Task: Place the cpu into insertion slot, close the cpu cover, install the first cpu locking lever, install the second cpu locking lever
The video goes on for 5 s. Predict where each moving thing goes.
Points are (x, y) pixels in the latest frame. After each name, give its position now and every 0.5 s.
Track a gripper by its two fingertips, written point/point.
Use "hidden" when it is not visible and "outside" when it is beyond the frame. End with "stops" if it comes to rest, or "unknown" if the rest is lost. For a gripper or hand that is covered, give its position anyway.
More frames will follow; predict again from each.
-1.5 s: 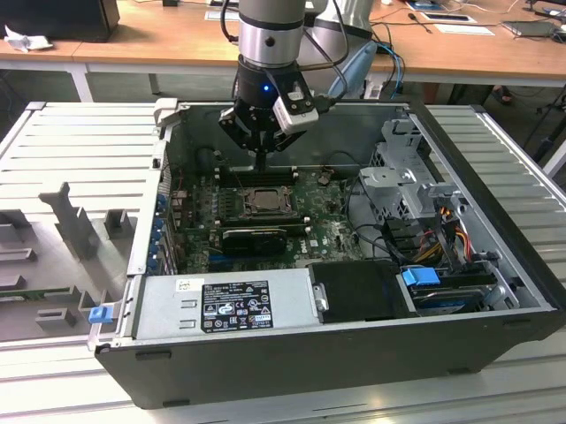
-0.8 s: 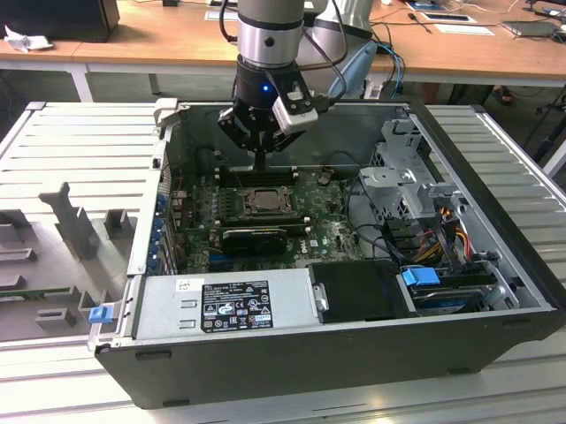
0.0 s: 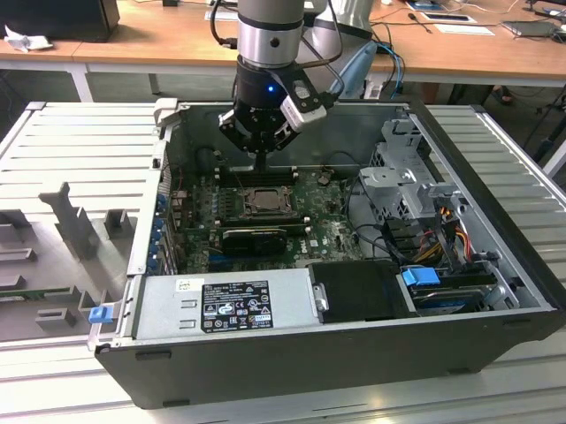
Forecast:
metal cpu locking lever: (235, 175) (235, 175) (235, 175) (235, 175) (235, 175) (235, 175) (235, 175) (235, 175) (239, 174) (244, 174) (250, 176)
gripper: (260, 171)/(259, 171) (254, 172)/(254, 172) (247, 173)/(246, 173) (240, 175)/(239, 175) (226, 175)/(226, 175) (222, 175)/(222, 175) (222, 171)/(221, 171) (222, 169)/(221, 169) (229, 168)/(228, 168) (242, 168)/(241, 168) (252, 168)/(251, 168)

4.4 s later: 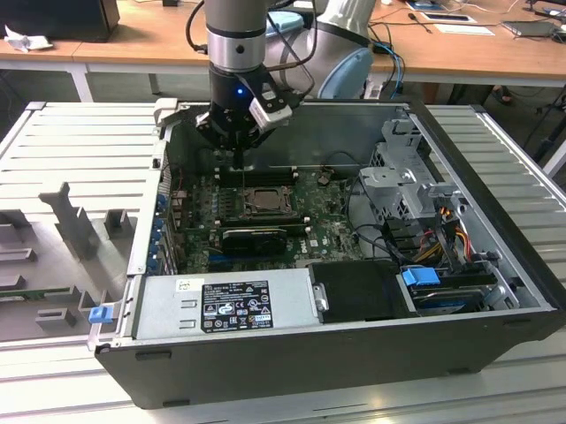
metal cpu locking lever: (243, 173) (249, 175) (255, 178) (261, 180) (262, 180) stops
gripper: (239, 168)/(239, 168) (252, 168)/(251, 168) (254, 172)/(254, 172) (258, 175)/(258, 175) (260, 176)/(259, 176) (262, 175)/(262, 175) (264, 176)/(263, 176) (266, 177)/(266, 177) (269, 177)/(269, 177) stops

